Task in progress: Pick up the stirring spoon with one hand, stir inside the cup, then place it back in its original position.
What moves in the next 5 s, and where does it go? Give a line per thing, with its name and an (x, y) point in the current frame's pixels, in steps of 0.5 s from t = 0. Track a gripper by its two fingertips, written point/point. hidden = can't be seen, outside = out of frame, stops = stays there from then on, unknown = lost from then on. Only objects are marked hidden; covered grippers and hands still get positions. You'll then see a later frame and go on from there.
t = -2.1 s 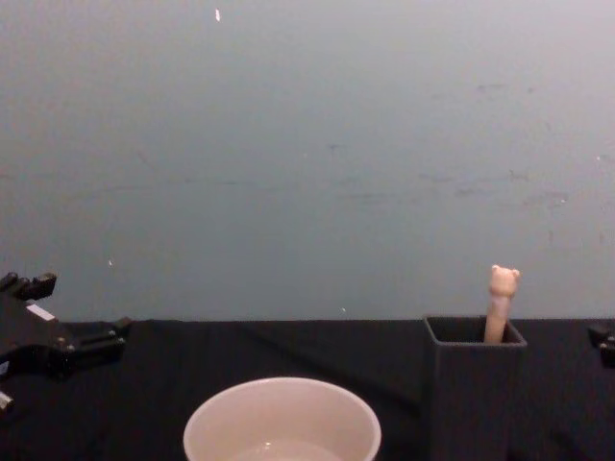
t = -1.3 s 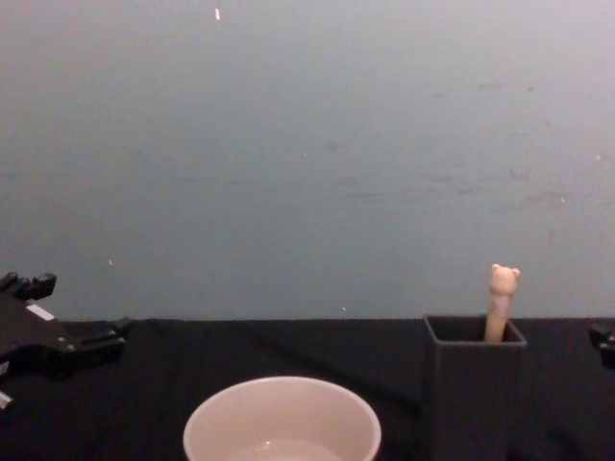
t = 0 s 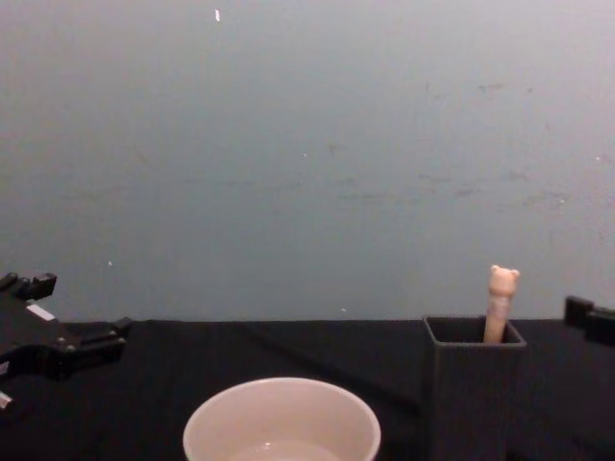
spoon with bear-shaped handle: (488, 365) (488, 365) (488, 365) (488, 365) (488, 365) (489, 365) (493, 363) (494, 363) (490, 341) (482, 277) (472, 190)
robot's right gripper: (573, 310)/outside (508, 299)/(568, 281) (470, 298)/(529, 287) (466, 301)/(524, 290) (466, 300)/(523, 289) (478, 297)/(511, 291) (492, 296)/(504, 293) (492, 296)/(504, 293) (491, 279)/(502, 278) (502, 199)/(513, 199) (490, 114)/(501, 117)

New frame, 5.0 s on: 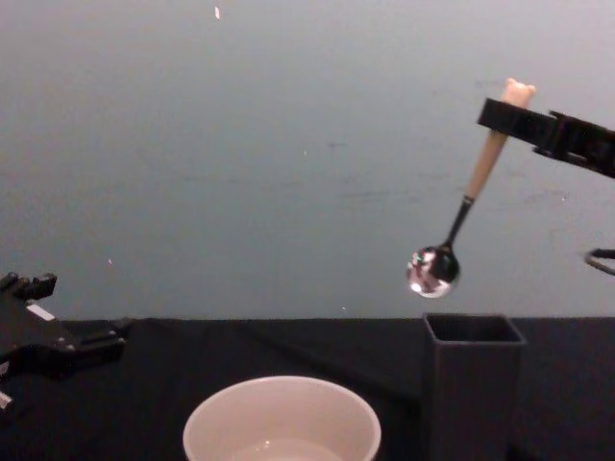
spoon with bear-shaped handle: (472, 190) (392, 214) (337, 299) (311, 372) (273, 405) (264, 385) (275, 398) (286, 410) (256, 388) (253, 382) (276, 393)
robot's right gripper: (490, 114)/(501, 117) (406, 136)/(417, 138) (335, 219)/(347, 216) (296, 304)/(307, 295) (243, 344)/(255, 331) (248, 302)/(261, 294) (299, 284)/(311, 276) (284, 329)/(297, 319) (221, 329)/(234, 320) (245, 277)/(258, 271) (299, 295)/(311, 287)

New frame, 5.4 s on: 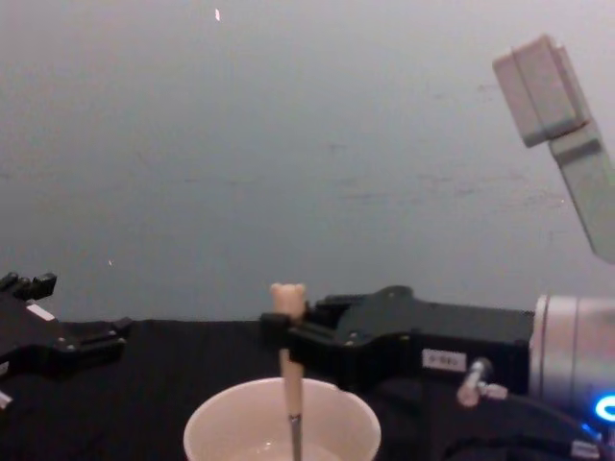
spoon with bear-shaped handle: (294, 401) (266, 377) (273, 365) (310, 380) (292, 395) (297, 370) (307, 340) (325, 305) (364, 236) (427, 199) (483, 203)
robot's right gripper: (271, 327)/(283, 317) (211, 318)/(225, 309) (257, 277)/(270, 271) (300, 303)/(312, 295) (233, 349)/(246, 339) (247, 302)/(260, 295) (298, 273)/(311, 268) (319, 229)/(332, 227) (368, 156)/(381, 158) (453, 95)/(465, 99) (505, 116)/(517, 119)

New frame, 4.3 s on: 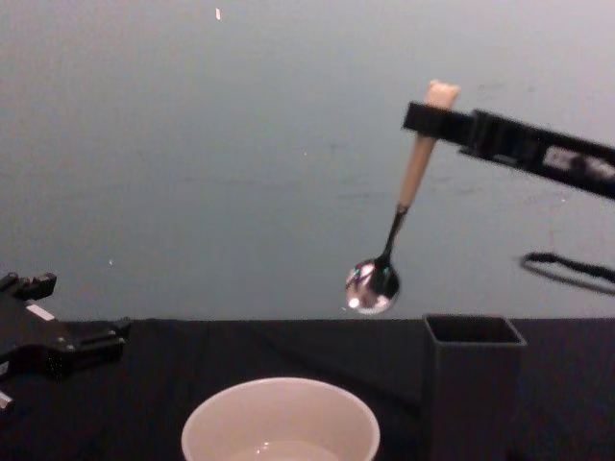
spoon with bear-shaped handle: (405, 198) (460, 201) (495, 221) (493, 271) (482, 322) (477, 342) (477, 344) (479, 347) (483, 356) (487, 364) (487, 364)
robot's right gripper: (418, 118)/(430, 121) (490, 99)/(502, 102) (514, 141)/(526, 143) (502, 193)/(515, 194) (481, 256)/(494, 256) (475, 275)/(487, 274) (476, 275)/(488, 275) (475, 274)/(489, 273) (458, 274)/(499, 272) (449, 275)/(510, 272) (478, 196)/(549, 188)

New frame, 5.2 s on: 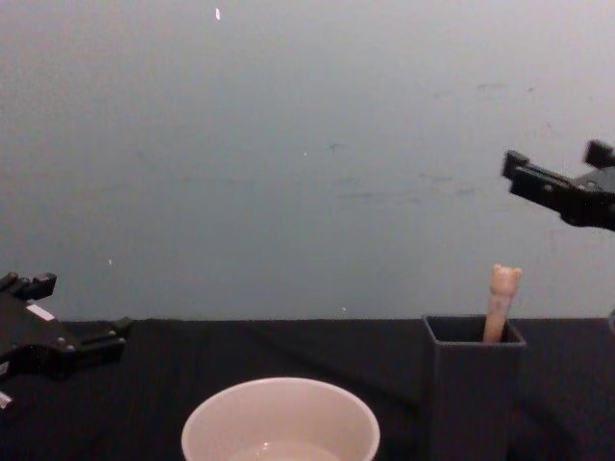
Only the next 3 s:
robot's right gripper: (523, 169)/(605, 154) (555, 301)/outside (554, 328)/outside stops

